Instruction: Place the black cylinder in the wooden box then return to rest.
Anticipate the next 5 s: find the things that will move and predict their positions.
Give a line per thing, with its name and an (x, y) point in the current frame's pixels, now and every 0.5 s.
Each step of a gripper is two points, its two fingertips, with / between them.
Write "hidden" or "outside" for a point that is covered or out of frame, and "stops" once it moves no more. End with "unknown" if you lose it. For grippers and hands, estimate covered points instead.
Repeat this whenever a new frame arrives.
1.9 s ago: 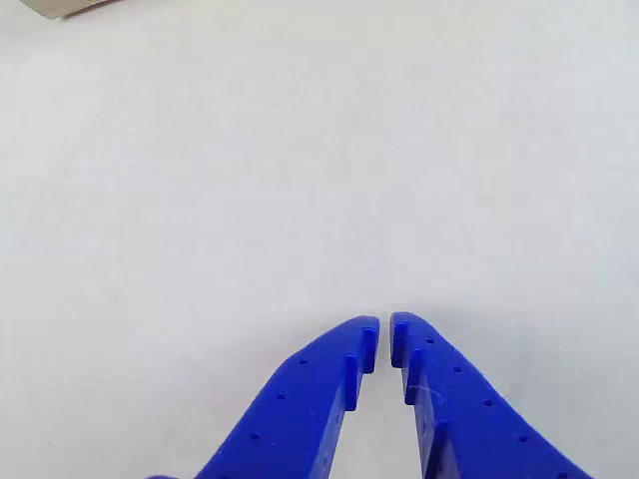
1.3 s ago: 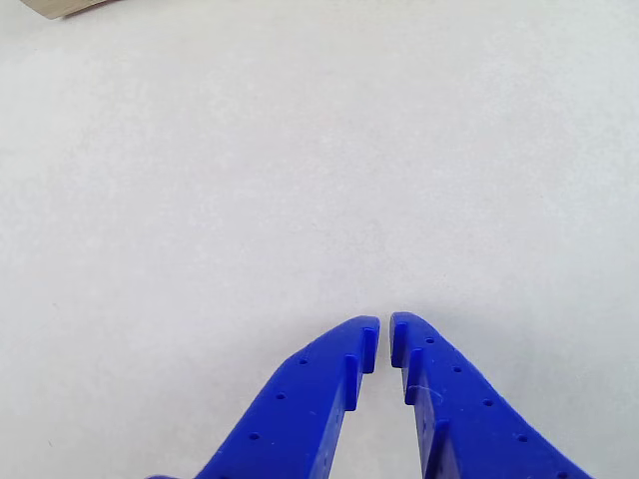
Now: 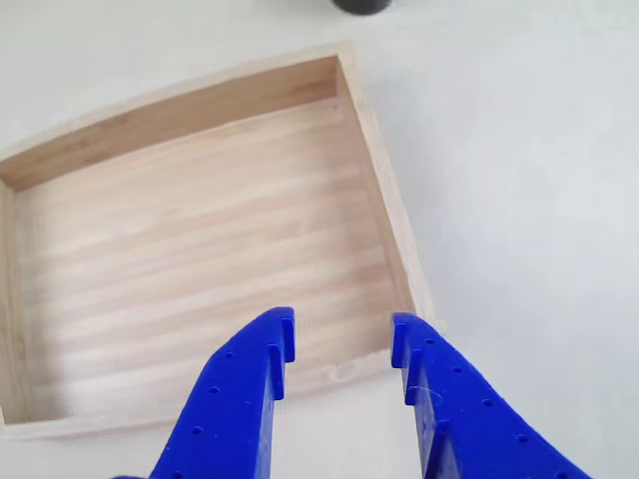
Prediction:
black cylinder: (361, 2) (372, 79) (315, 132) (305, 185) (295, 238) (313, 277) (313, 296) (299, 316) (282, 337) (265, 358) (279, 348)
blue gripper: (287, 310)/(399, 316) (272, 309)/(399, 316) (170, 311)/(399, 316) (163, 312)/(399, 316) (156, 313)/(399, 316) (153, 313)/(399, 316) (153, 313)/(399, 316) (153, 313)/(399, 316) (153, 313)/(399, 316) (153, 313)/(399, 316) (171, 311)/(399, 316)

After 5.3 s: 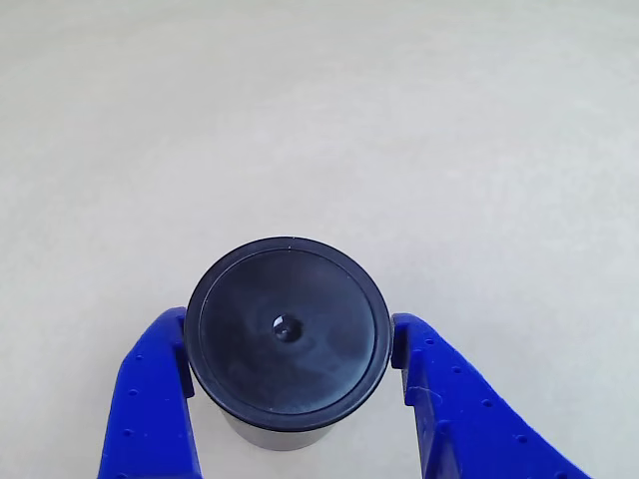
black cylinder: (288, 342) (310, 346) stops
blue gripper: (182, 310)/(399, 316) (212, 309)/(401, 316) stops

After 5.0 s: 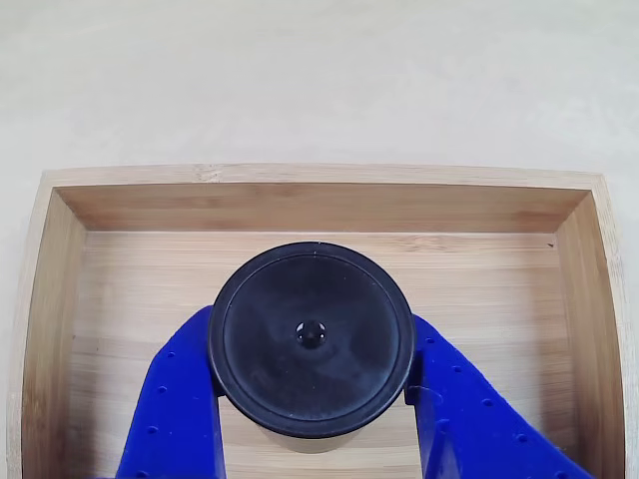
black cylinder: (310, 345) (310, 345) (310, 345) (310, 345) (302, 358) (292, 365) (280, 371) (300, 274) (320, 177) (331, 84) (315, 19)
blue gripper: (213, 309)/(401, 316) (213, 309)/(401, 316) (213, 309)/(401, 316) (213, 309)/(401, 316) (191, 310)/(400, 316) (160, 312)/(399, 316) (146, 313)/(399, 316) (175, 311)/(399, 316) (203, 310)/(399, 316) (254, 310)/(399, 316) (365, 319)/(399, 316)

